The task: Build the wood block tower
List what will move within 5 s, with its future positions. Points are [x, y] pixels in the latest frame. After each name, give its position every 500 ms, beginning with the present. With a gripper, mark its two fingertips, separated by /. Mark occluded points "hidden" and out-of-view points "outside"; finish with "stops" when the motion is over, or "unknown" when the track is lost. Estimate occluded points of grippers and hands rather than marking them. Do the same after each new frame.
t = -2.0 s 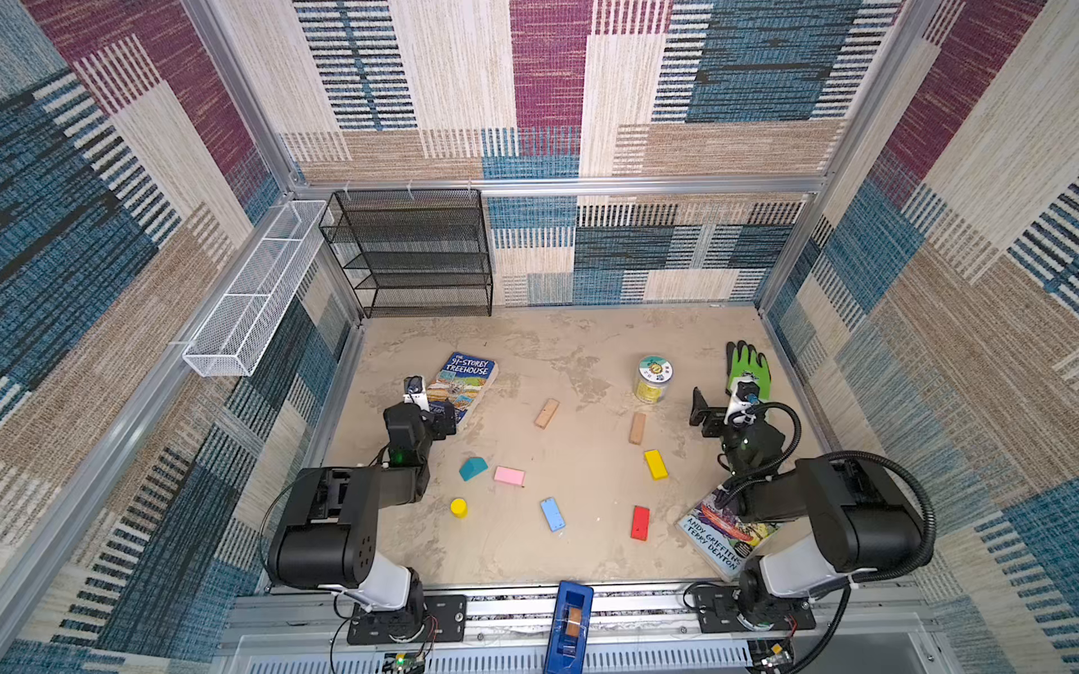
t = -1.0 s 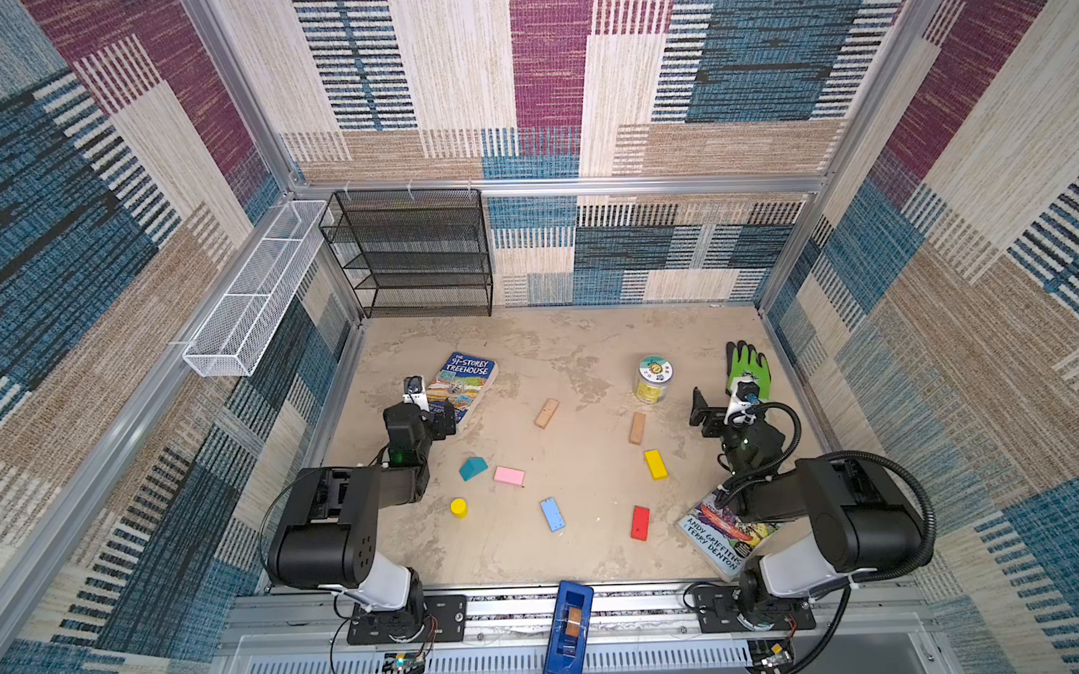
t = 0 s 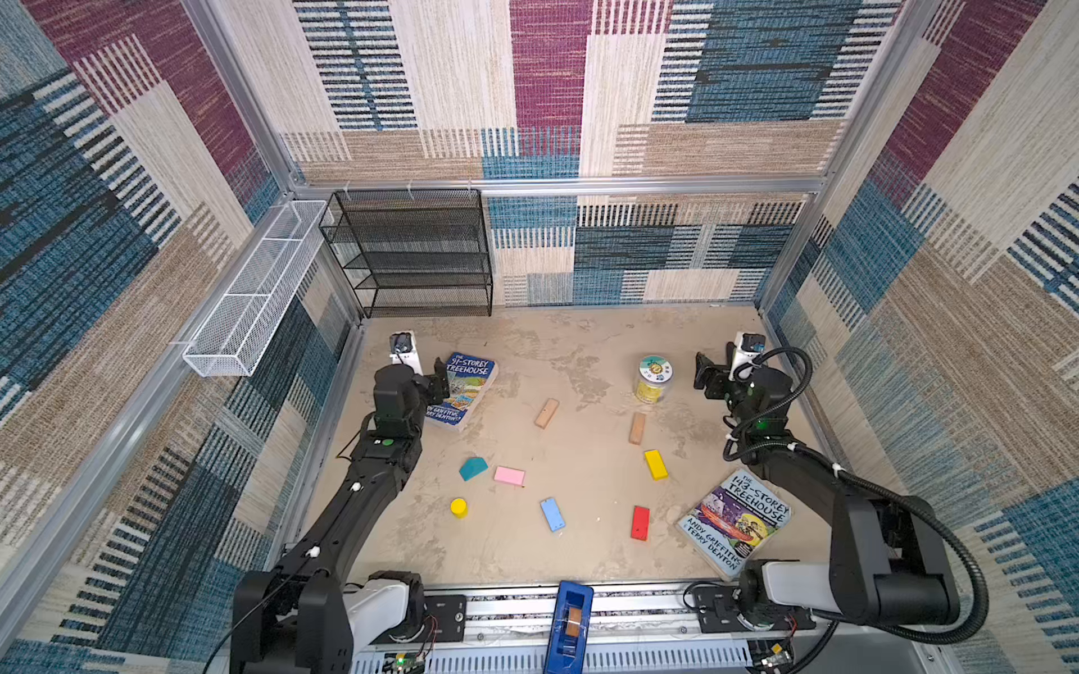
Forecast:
plain wood block: [637, 428] [637, 428] [637, 428] hidden hidden [610, 435] hidden hidden hidden hidden hidden
robot's left gripper: [399, 365]/[438, 361] [461, 367]/[499, 365] [489, 378]/[525, 379] [488, 378]/[524, 378] [486, 378]/[523, 379] [485, 378]/[522, 378] [483, 379]/[521, 380] [483, 378]/[520, 379] [481, 377]/[518, 378] stops
robot's right gripper: [698, 355]/[736, 357] [663, 381]/[694, 385] [633, 414]/[663, 419] [622, 425]/[652, 432] [605, 420]/[630, 425] [581, 426]/[605, 428] [588, 440]/[611, 443] [571, 448]/[591, 449] [559, 439]/[579, 440] [576, 433]/[608, 435] [578, 432]/[613, 437]

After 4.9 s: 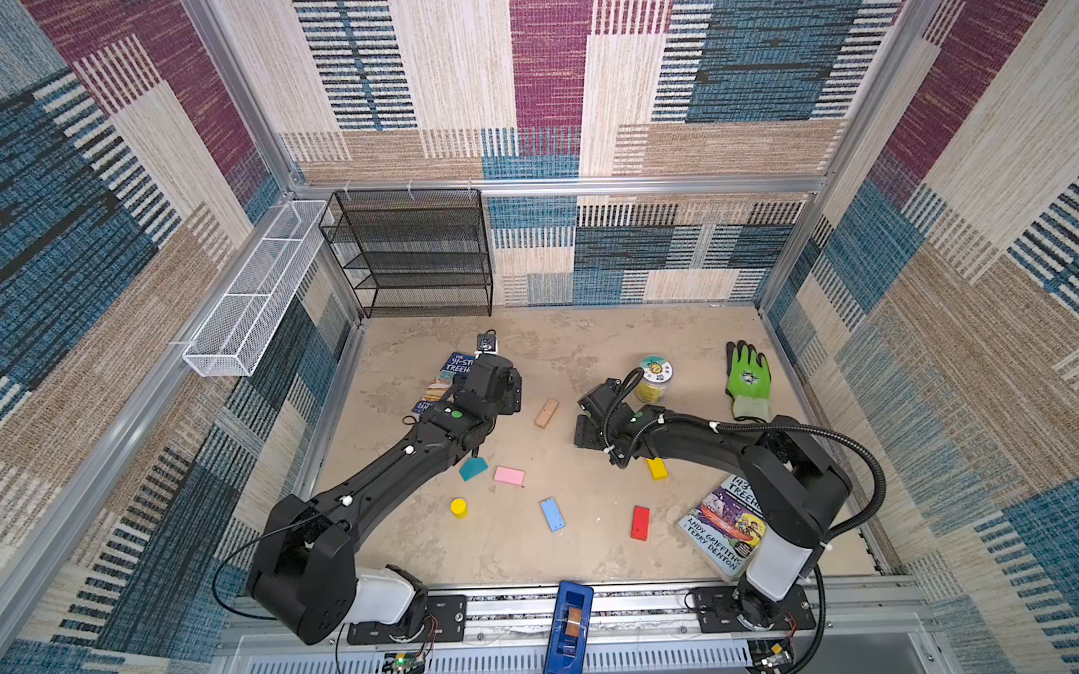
robot's right gripper: [579, 433]/[615, 438] [571, 433]/[607, 437] [571, 429]/[601, 432] [568, 422]/[598, 424] [572, 415]/[602, 418] [566, 415]/[604, 418] [570, 417]/[601, 419] [571, 417]/[601, 421] [566, 417]/[605, 422] [566, 405]/[607, 409] [547, 404]/[581, 384]

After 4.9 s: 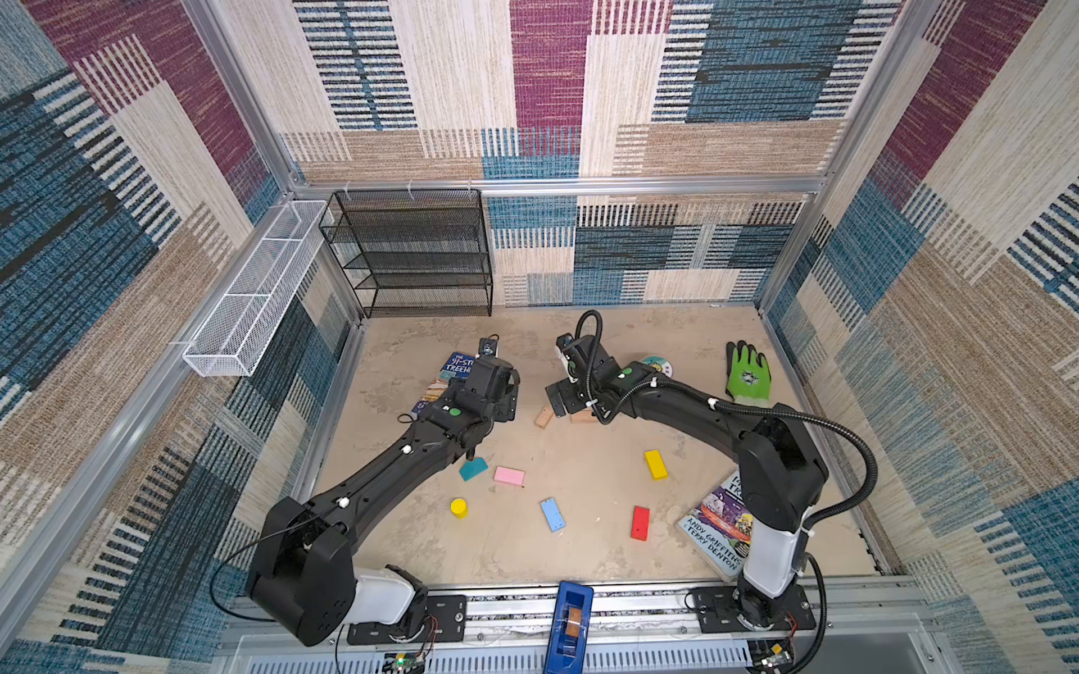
robot's left gripper: [465, 386]/[504, 391] [448, 392]/[488, 393] [442, 394]/[482, 395] stops
robot's right gripper: [551, 397]/[588, 381] [536, 419]/[563, 392] [537, 428]/[561, 400] [537, 428]/[557, 405] [537, 424]/[556, 406] [539, 402]/[565, 390] [571, 431]/[602, 430] [578, 446]/[608, 447] [573, 436]/[603, 437] stops

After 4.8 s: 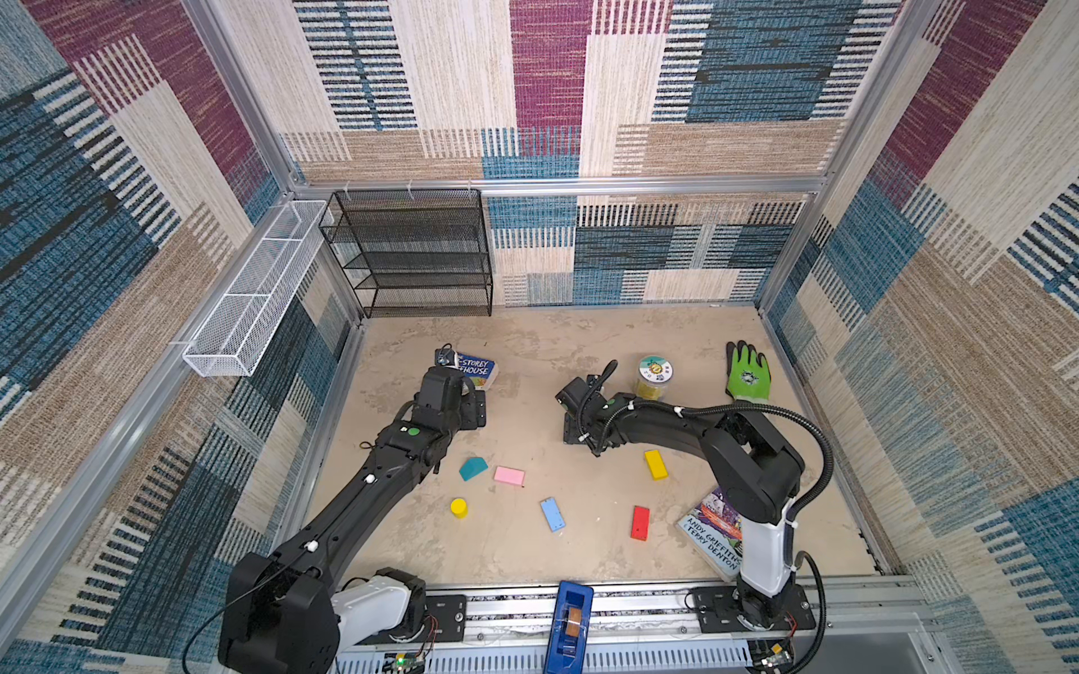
robot's left gripper: [438, 399]/[477, 397] [439, 399]/[477, 397] [438, 399]/[477, 397] [436, 399]/[475, 397] [435, 400]/[474, 397] [433, 401]/[472, 398] [433, 401]/[472, 398] [433, 401]/[472, 397] [436, 398]/[473, 395] [461, 401]/[495, 402] [478, 453]/[511, 454]
robot's right gripper: [572, 432]/[603, 434] [570, 431]/[604, 433] [572, 430]/[603, 433] [572, 429]/[603, 433] [571, 428]/[604, 432] [566, 425]/[605, 430] [567, 430]/[607, 436] [571, 419]/[612, 426] [582, 402]/[625, 407] [600, 407]/[641, 413] [614, 405]/[655, 411]

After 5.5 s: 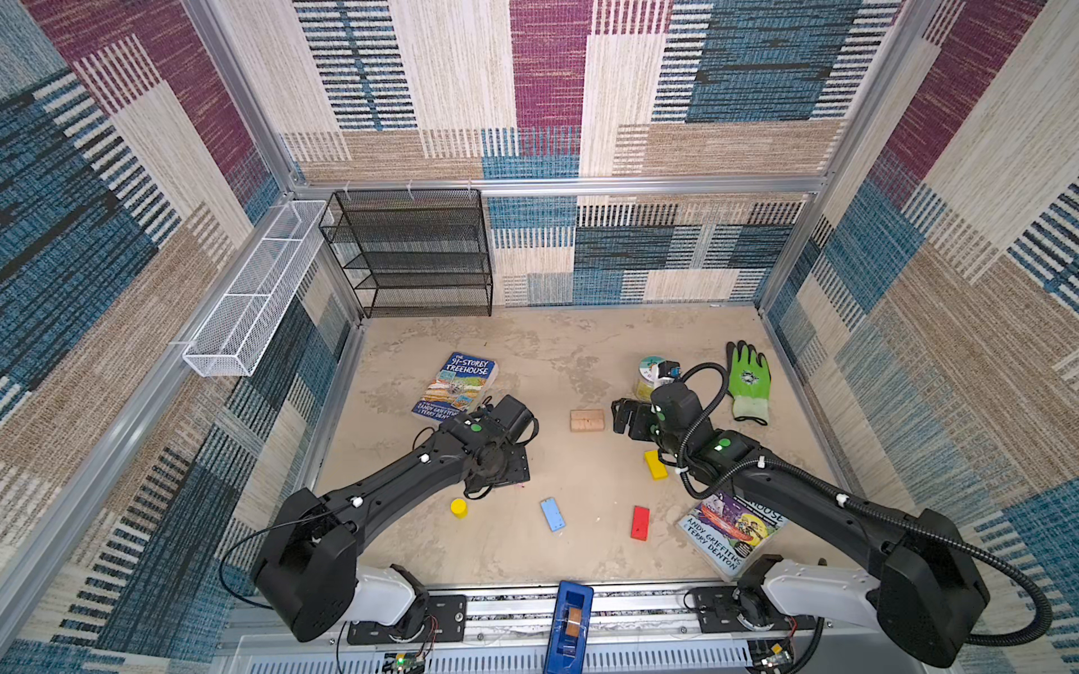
robot's left gripper: [485, 480]/[520, 472] [498, 482]/[532, 469] [499, 486]/[532, 471] [498, 488]/[531, 472] [502, 475]/[528, 466] [504, 471]/[527, 468] [503, 473]/[524, 473] [506, 474]/[523, 474] [510, 475]/[519, 474] [524, 439]/[537, 438] [561, 411]/[573, 411]

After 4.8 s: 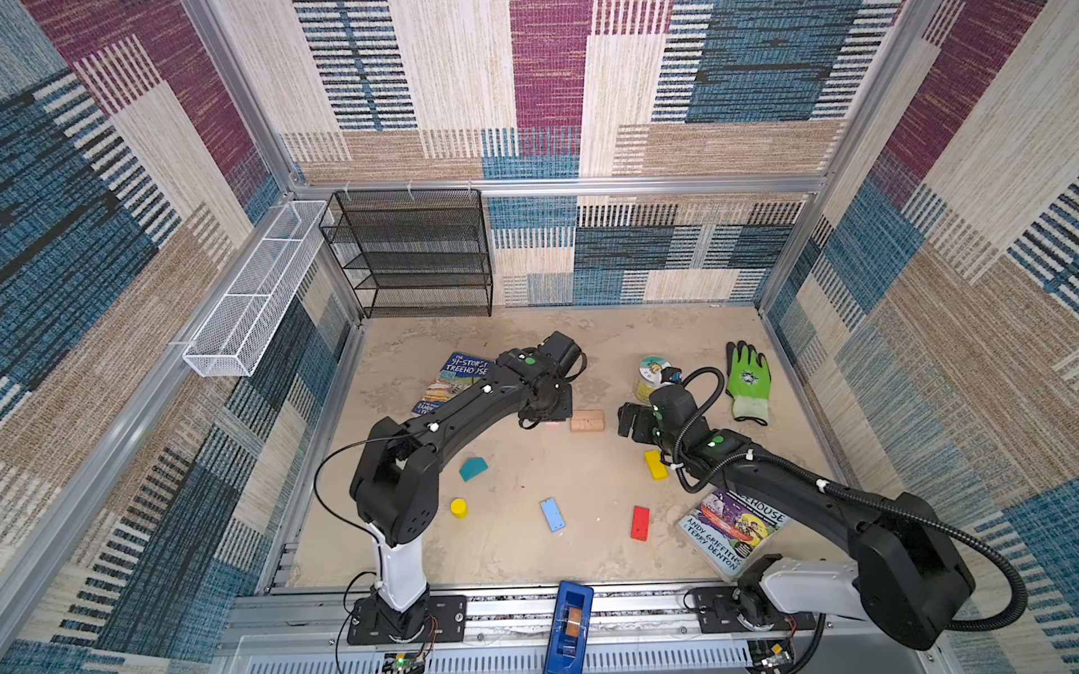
robot's left gripper: [547, 413]/[560, 413] [576, 415]/[588, 416] [581, 418]/[593, 418] [579, 418]/[590, 418] [579, 418]/[590, 417] [577, 418]/[589, 418] [577, 419]/[589, 419] [576, 419]/[589, 418] [574, 419]/[590, 418] [572, 415]/[592, 414] [565, 398]/[588, 398]
robot's right gripper: [620, 411]/[660, 418] [634, 411]/[674, 420] [642, 411]/[682, 421] [643, 412]/[683, 422] [643, 412]/[684, 423] [643, 414]/[684, 425] [643, 414]/[684, 425] [643, 415]/[683, 426] [643, 415]/[684, 426] [644, 415]/[684, 426] [635, 414]/[670, 422]

